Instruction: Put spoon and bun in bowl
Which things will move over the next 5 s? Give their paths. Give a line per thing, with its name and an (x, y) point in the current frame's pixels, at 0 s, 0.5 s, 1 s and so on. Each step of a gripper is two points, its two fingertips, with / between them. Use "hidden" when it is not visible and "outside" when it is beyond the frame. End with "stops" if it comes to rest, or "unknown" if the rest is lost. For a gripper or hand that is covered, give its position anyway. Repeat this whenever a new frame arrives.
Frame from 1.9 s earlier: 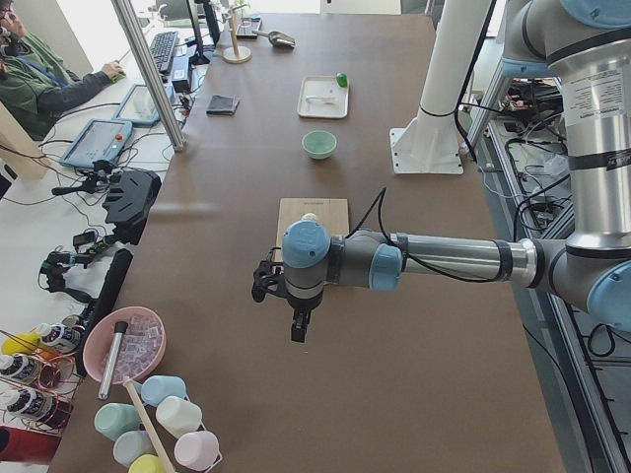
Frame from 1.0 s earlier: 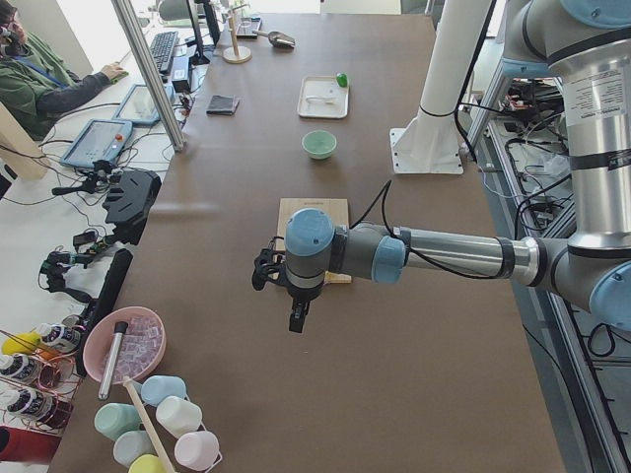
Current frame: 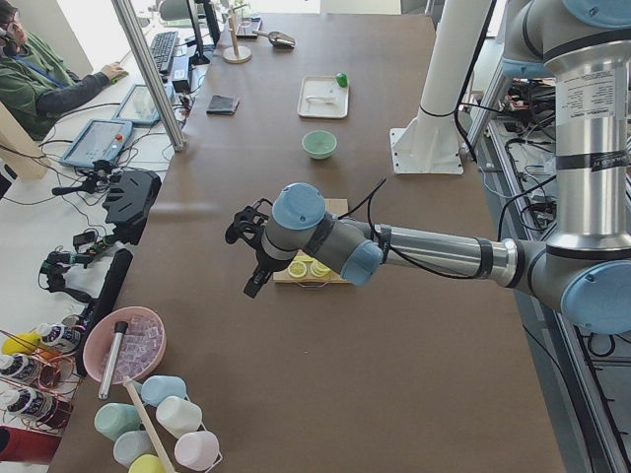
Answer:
white spoon: (321, 99) (321, 99) (321, 99) (321, 99) (321, 99) (320, 103) (318, 111) (316, 118) (316, 128) (315, 138) (314, 142)
robot's left gripper: (252, 287)/(272, 260) (255, 273)/(276, 246) (256, 271)/(277, 245) (256, 271)/(277, 245) (257, 272)/(278, 246) (258, 273)/(278, 247) (258, 273)/(279, 247) (258, 273)/(279, 247) (258, 273)/(279, 247) (262, 264)/(281, 238) (279, 233)/(293, 209)
robot's right gripper: (304, 5)/outside (301, 35)/(300, 26) (306, 71)/(308, 62) (314, 95)/(316, 85) (316, 102)/(317, 96) (316, 102)/(316, 100) (310, 110)/(310, 109) (307, 123)/(308, 122) (306, 129)/(308, 126) (304, 115)/(312, 105) (295, 83)/(298, 72)

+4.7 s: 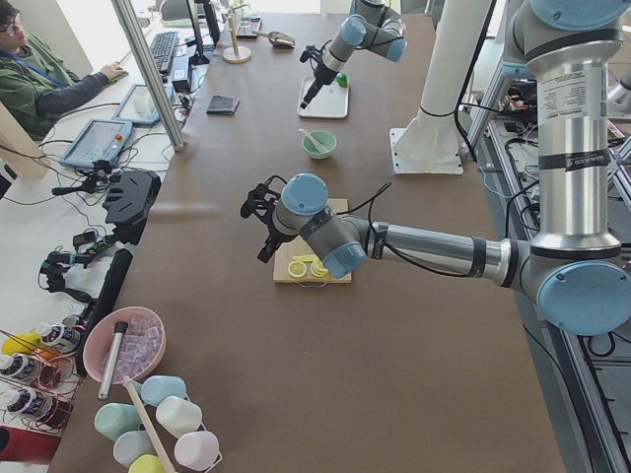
white bun: hidden hidden hidden (309, 218) (306, 193) (312, 174) (320, 157) (324, 147) (324, 147) (324, 147) hidden
robot's left gripper: (268, 250)/(285, 225) (285, 228)/(298, 206) (304, 227)/(315, 210) (307, 222)/(311, 215) (305, 177)/(307, 173) (314, 144)/(314, 141) (320, 138)/(325, 122) (322, 135)/(328, 115) (306, 145)/(312, 125) (281, 172)/(291, 152) (276, 244)/(286, 220)
robot's right gripper: (301, 105)/(308, 95) (291, 71)/(293, 60) (288, 41)/(287, 31) (289, 38)/(287, 28) (290, 35)/(288, 25) (293, 32)/(290, 23) (294, 32)/(291, 22) (295, 29)/(293, 19) (300, 19)/(297, 9) (314, 11)/(310, 3) (320, 12)/(316, 4)

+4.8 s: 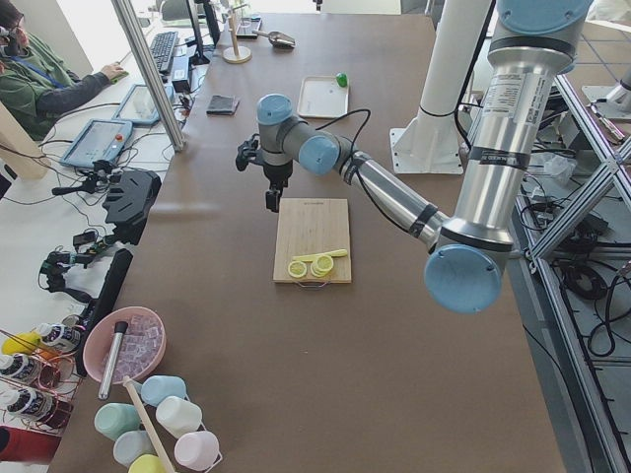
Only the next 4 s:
robot's left gripper: (276, 213)/(285, 190) (281, 292)/(288, 263) (287, 332)/(293, 297) (299, 341)/(303, 306) (308, 338)/(312, 303) stops

